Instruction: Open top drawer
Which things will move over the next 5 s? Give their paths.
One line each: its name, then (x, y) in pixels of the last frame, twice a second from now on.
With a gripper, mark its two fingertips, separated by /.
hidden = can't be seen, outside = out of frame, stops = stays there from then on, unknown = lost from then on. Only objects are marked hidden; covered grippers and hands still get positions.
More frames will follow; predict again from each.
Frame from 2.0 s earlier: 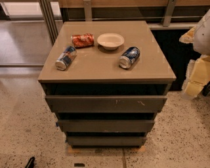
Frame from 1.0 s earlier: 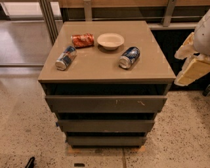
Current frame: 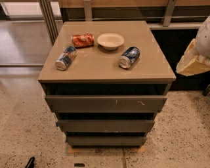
robot gripper with yellow fingers: (178, 72)/(177, 69) (163, 92)/(163, 90) (145, 107)/(146, 105) (135, 104)/(137, 102) (133, 108)/(135, 105) (126, 123)/(128, 121) (126, 128)/(128, 125) (126, 127)/(129, 125) (131, 123)/(133, 122) (136, 116)/(138, 115) (136, 115)/(138, 114)

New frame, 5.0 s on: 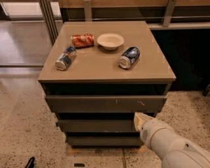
robot gripper with yellow fingers: (136, 115)/(138, 114) (130, 109)/(133, 108) (126, 100)/(130, 99) (126, 99)/(129, 98) (124, 94)/(127, 93) (124, 90)/(128, 90) (127, 90)/(131, 89) (131, 90)/(136, 89) (132, 90)/(137, 89) (132, 91)/(137, 90) (132, 92)/(137, 91)

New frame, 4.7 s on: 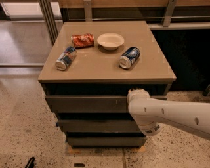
grey cabinet drawer: (106, 99) (105, 100) (105, 101) (106, 103) (106, 105) (106, 106) (106, 108) (106, 111) (106, 113) (106, 115) (106, 116)
robot gripper with yellow fingers: (132, 91)/(137, 91) (132, 92)/(137, 91) (133, 93)/(138, 93) (135, 96)/(139, 95) (136, 98)/(140, 97) (138, 101)/(142, 100) (139, 103)/(143, 102) (141, 106)/(144, 104) (143, 110)/(146, 109) (144, 113)/(147, 111) (145, 115)/(148, 113)

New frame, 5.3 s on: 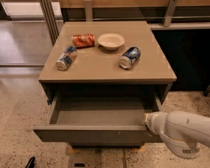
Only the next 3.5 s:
robot gripper with yellow fingers: (146, 116)/(149, 115) (149, 120)/(152, 118) (150, 119)/(153, 118) (151, 111)/(154, 110) (153, 92)/(156, 91) (155, 89)/(158, 88) (155, 89)/(158, 88) (147, 91)/(166, 88)

